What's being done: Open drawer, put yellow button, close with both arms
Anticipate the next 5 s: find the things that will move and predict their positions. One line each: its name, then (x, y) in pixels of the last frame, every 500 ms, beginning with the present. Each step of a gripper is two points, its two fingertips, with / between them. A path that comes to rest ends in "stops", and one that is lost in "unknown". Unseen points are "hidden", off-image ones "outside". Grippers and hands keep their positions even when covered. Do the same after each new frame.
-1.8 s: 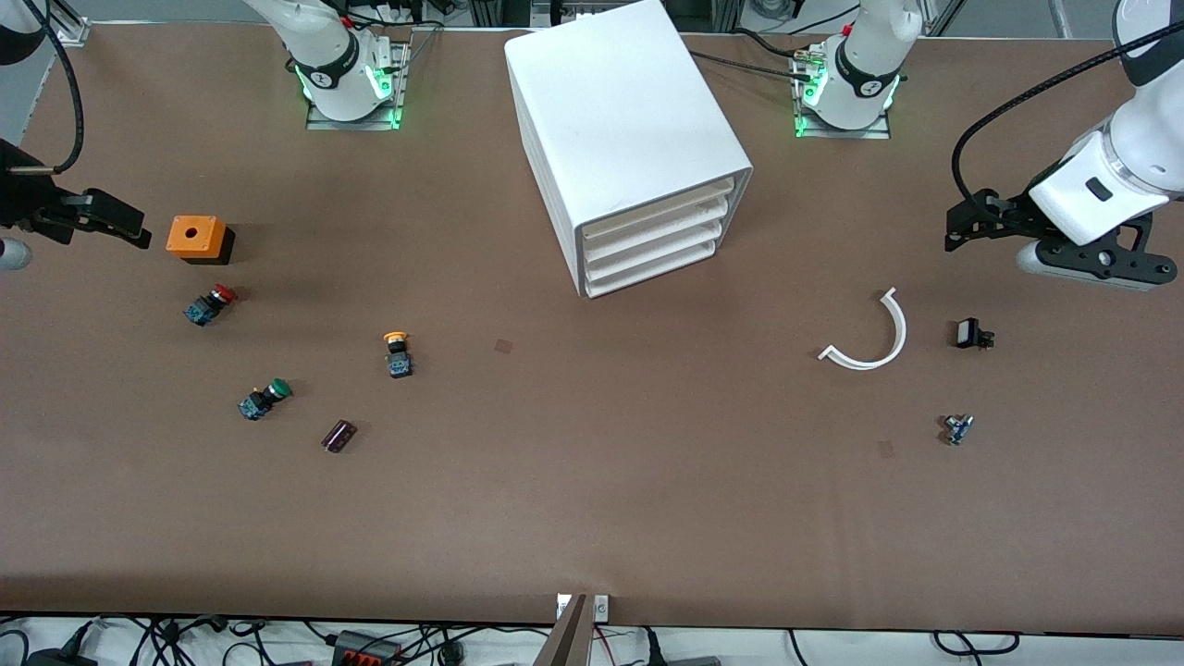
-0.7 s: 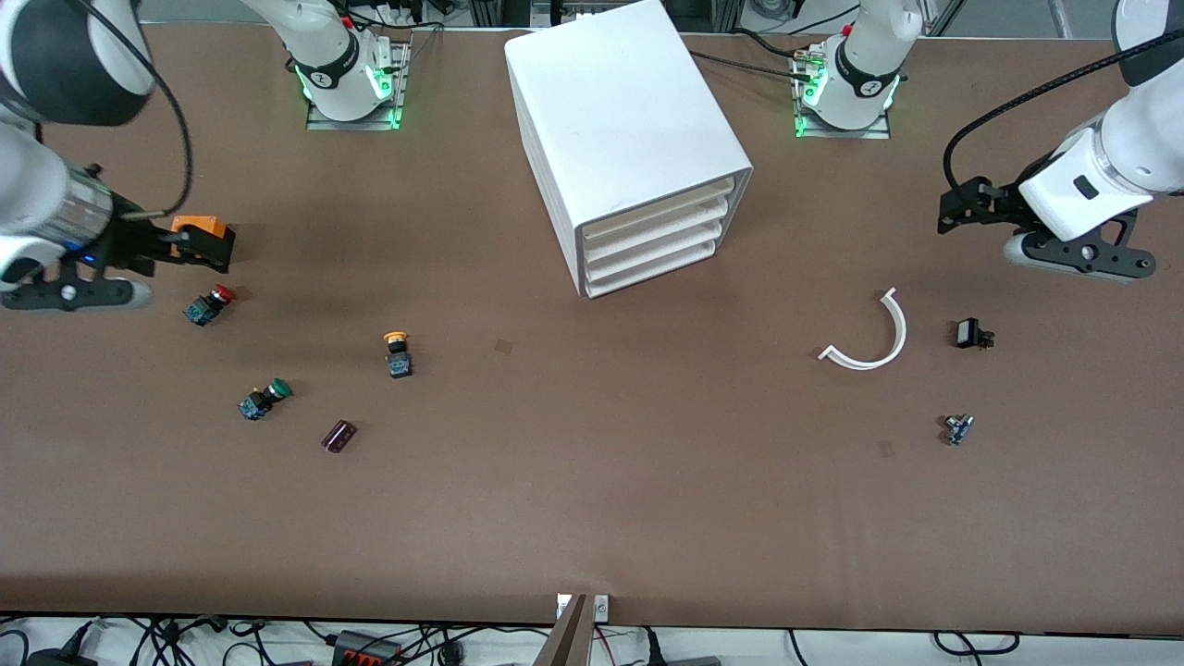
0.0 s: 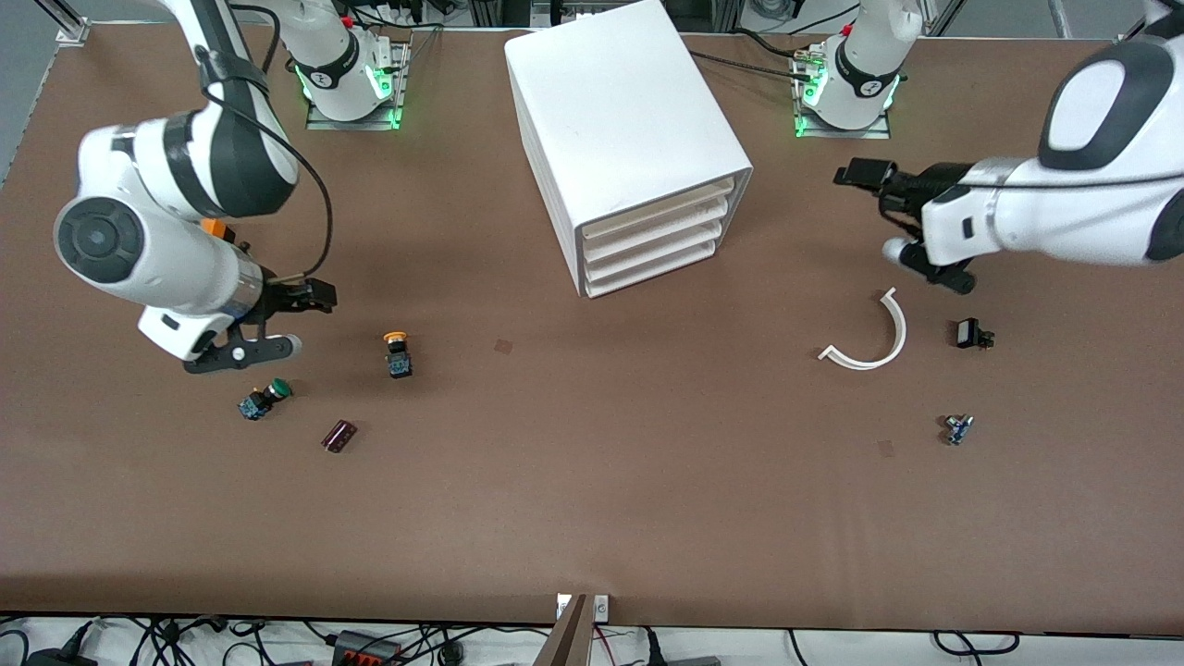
white cabinet drawer: (655, 204) (655, 204) (655, 204) (655, 204) (655, 204) (656, 206) (666, 233) (673, 248) stops
robot's left gripper: (836, 178)/(880, 203) (735, 233)/(762, 264) (701, 214)/(712, 245) (695, 188)/(699, 213) (691, 194)/(693, 211) (690, 201)/(690, 206) (708, 249)/(708, 255) (724, 274)/(725, 285) (791, 274)/(808, 303) (841, 287)/(891, 304) (856, 298)/(925, 312)
robot's right gripper: (265, 318)/(325, 307) (313, 343)/(367, 332) (353, 357)/(402, 347) (364, 363)/(411, 353) (370, 360)/(413, 351) (383, 359)/(403, 355) (371, 375)/(393, 370) (400, 377)/(424, 368) (509, 324)/(536, 315) (586, 266)/(612, 257) (618, 242)/(644, 232)

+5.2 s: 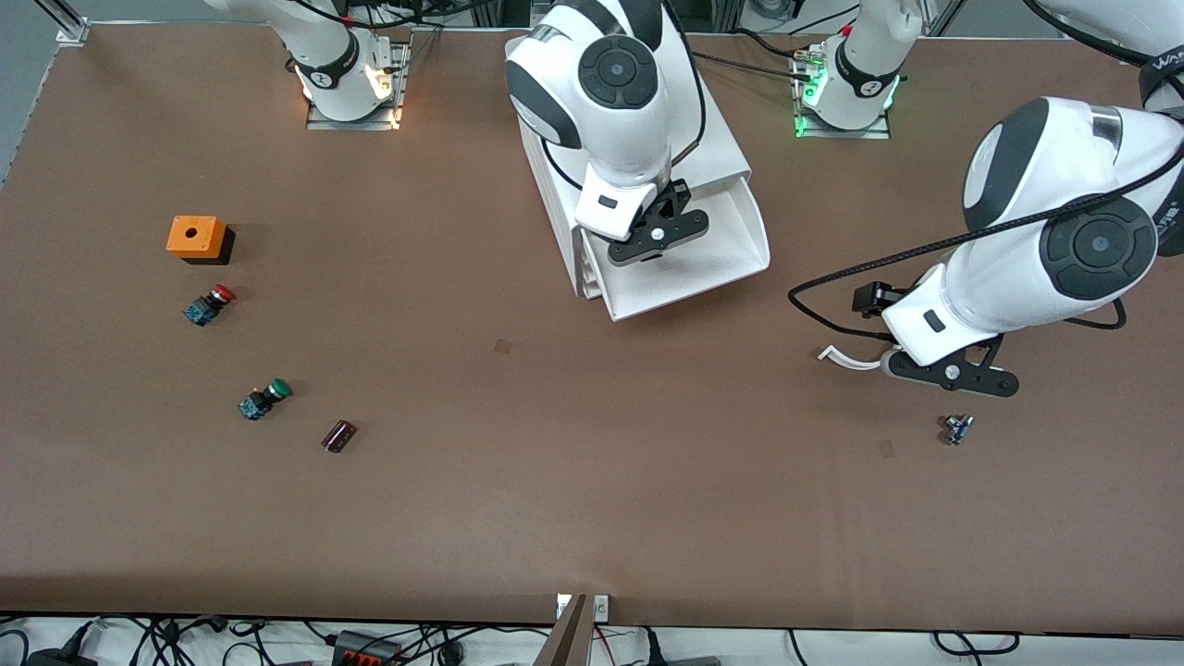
yellow push button: hidden hidden hidden hidden (662, 244) (662, 244) (662, 244) (661, 243) (651, 219) (644, 204) hidden
white cabinet drawer: (673, 248) (673, 248) (673, 248) (673, 248) (673, 248) (673, 248) (673, 248) (673, 246) (665, 229) (659, 215) (656, 209)
robot's left gripper: (868, 310)/(937, 323) (862, 315)/(929, 325) (866, 316)/(933, 325) (865, 316)/(932, 325) (831, 324)/(895, 324) (771, 352)/(828, 344) (702, 336)/(755, 326) (673, 312)/(726, 302) (658, 279)/(711, 271) (647, 257)/(700, 250) (641, 247)/(694, 240)
robot's right gripper: (628, 241)/(653, 231) (641, 249)/(665, 240) (647, 247)/(670, 238) (632, 253)/(683, 234) (586, 267)/(649, 251) (440, 322)/(509, 320) (350, 346)/(417, 351) (276, 362)/(343, 369) (177, 345)/(243, 357) (60, 318)/(131, 326) (33, 301)/(108, 304)

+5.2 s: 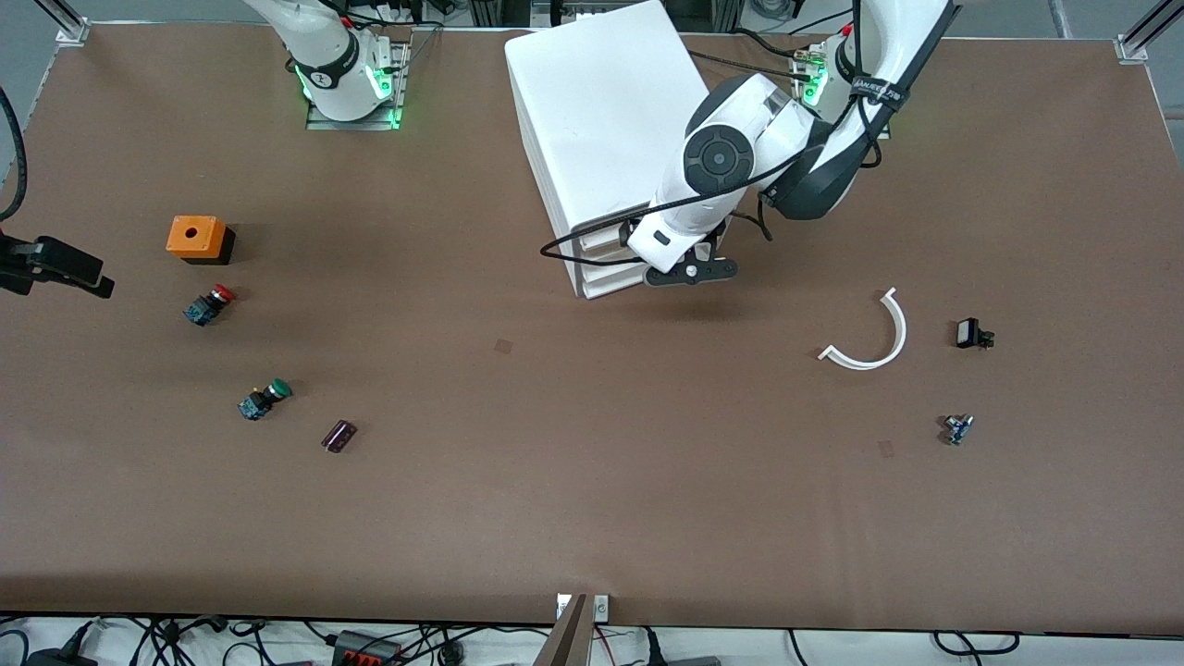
robot's left gripper: (638, 242)/(691, 237) (633, 237)/(686, 232) (687, 266)/(744, 257) (804, 283)/(869, 281) (952, 280)/(1022, 297) (966, 256)/(1040, 269) (951, 244)/(1026, 259) stops
robot's right gripper: (32, 286)/(107, 290) (34, 273)/(110, 278) (55, 250)/(127, 255) (59, 243)/(131, 248) (56, 242)/(129, 247) (56, 242)/(129, 247) (60, 242)/(132, 246) (71, 237)/(142, 241) stops

